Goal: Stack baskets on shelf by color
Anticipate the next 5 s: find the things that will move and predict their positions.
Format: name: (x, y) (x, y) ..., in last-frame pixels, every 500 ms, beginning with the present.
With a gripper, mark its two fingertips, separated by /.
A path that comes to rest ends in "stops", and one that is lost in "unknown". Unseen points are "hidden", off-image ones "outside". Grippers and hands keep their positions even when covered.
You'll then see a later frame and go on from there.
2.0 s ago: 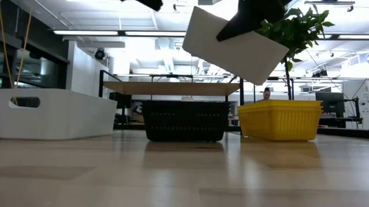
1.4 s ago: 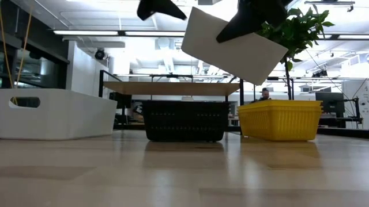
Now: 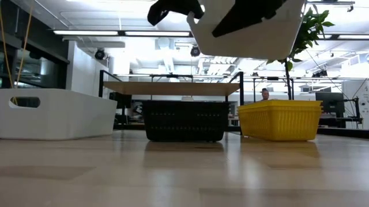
white plastic basket: (55, 114) (55, 114) (55, 114) (55, 114) (55, 114) (55, 114) (50, 114) (37, 113) (21, 112) (9, 112) (18, 112)
white plastic basket: (247, 24) (219, 14) (156, 4) (85, 18) (64, 46) (63, 58) (53, 63) (37, 70) (27, 69) (16, 80) (22, 85)
robot's left gripper: (201, 16)/(201, 16) (185, 16)/(185, 16) (137, 3)/(137, 3) (90, 23)/(90, 23) (92, 30)/(92, 30) (91, 33)/(91, 33) (88, 31)/(88, 31) (74, 48)/(74, 48) (76, 45)/(76, 45) (64, 63)/(64, 63) (75, 65)/(75, 65)
robot's right gripper: (214, 35)/(216, 35) outside outside outside stops

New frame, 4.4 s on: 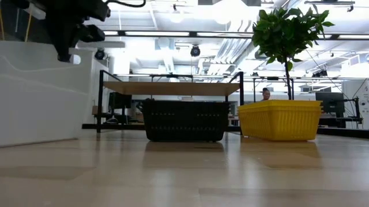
white plastic basket: (7, 112) (16, 112) (25, 112) (33, 112) (38, 112) (39, 112) (42, 112) (46, 112) (59, 113) (67, 114) (67, 114)
white plastic basket: (14, 79) (21, 84) (27, 88) (33, 93) (38, 97) (39, 97) (42, 98) (46, 100) (59, 102) (67, 103) (67, 103)
robot's left gripper: (66, 61)/(66, 61) (71, 65)/(71, 65) (77, 76)/(77, 76) (81, 95)/(81, 95) (109, 80)/(102, 80) (88, 70)/(78, 66) (79, 99)/(78, 99) (89, 106)/(89, 106) (102, 106)/(102, 106) (125, 72)/(125, 72) (141, 8)/(141, 8)
robot's right gripper: outside outside outside outside outside outside outside outside outside outside (240, 2)/outside

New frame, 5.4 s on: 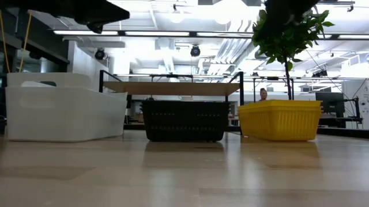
robot's left gripper: (130, 15)/(130, 15) (121, 11)/(121, 11) (121, 12)/(121, 12) (121, 12)/(121, 12) (121, 12)/(121, 12) (121, 10)/(121, 10) (121, 10)/(121, 10) outside outside outside outside
robot's right gripper: (257, 40)/(264, 38) (238, 34)/(240, 41) (260, 17)/(255, 29) (265, 4)/(258, 17) (264, 7)/(258, 20) (266, 4)/(258, 17) stops

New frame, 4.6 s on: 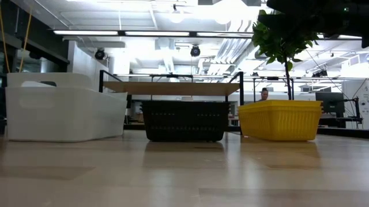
white plastic basket: (67, 114) (67, 114) (67, 114) (67, 114) (67, 114) (67, 114) (67, 114) (67, 114) (59, 114) (45, 114) (41, 113)
white plastic basket: (67, 103) (67, 103) (67, 103) (67, 103) (67, 103) (67, 103) (67, 103) (67, 103) (59, 103) (45, 102) (41, 102)
white plastic basket: hidden hidden hidden hidden hidden (49, 17) (121, 14) (83, 43) (59, 60) (47, 71) (43, 77)
robot's left gripper: outside outside outside outside outside outside outside (102, 33)/(102, 33) (87, 56)/(87, 56) (83, 70)/(83, 70) (85, 81)/(84, 81)
robot's right gripper: (266, 4)/(258, 17) (266, 5)/(258, 18) (266, 5)/(258, 18) (266, 7)/(258, 20) (265, 10)/(258, 22) (265, 12)/(258, 24) (265, 12)/(258, 25) (265, 14)/(258, 27) stops

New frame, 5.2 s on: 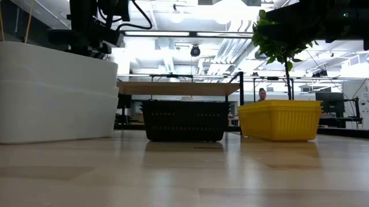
white plastic basket: (42, 113) (42, 113) (42, 113) (42, 113) (42, 113) (49, 113) (59, 113) (65, 113) stops
white plastic basket: (42, 102) (42, 102) (42, 102) (42, 102) (42, 102) (50, 102) (60, 102) (65, 102) stops
white plastic basket: (44, 78) (44, 83) (44, 85) (44, 85) (44, 85) (51, 87) (61, 89) (66, 90) stops
robot's left gripper: (89, 81)/(87, 81) (105, 65)/(102, 64) (102, 50)/(101, 50) (119, 52)/(119, 52) (111, 57)/(111, 57) (113, 73)/(113, 73) (128, 81)/(128, 81) (135, 55)/(135, 55) (123, 32)/(123, 32) (107, 43)/(107, 43) (95, 39)/(95, 39)

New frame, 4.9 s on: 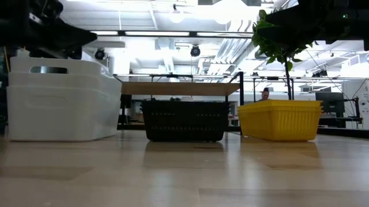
robot's left gripper: (97, 36)/(97, 36) (94, 44)/(94, 44) stops
robot's right gripper: (264, 19)/(257, 31) (264, 19)/(257, 31) (267, 21)/(263, 33) (288, 32)/(288, 33) (294, 29)/(294, 29) (297, 32)/(297, 32) (287, 45)/(287, 45) (286, 53)/(286, 53) stops

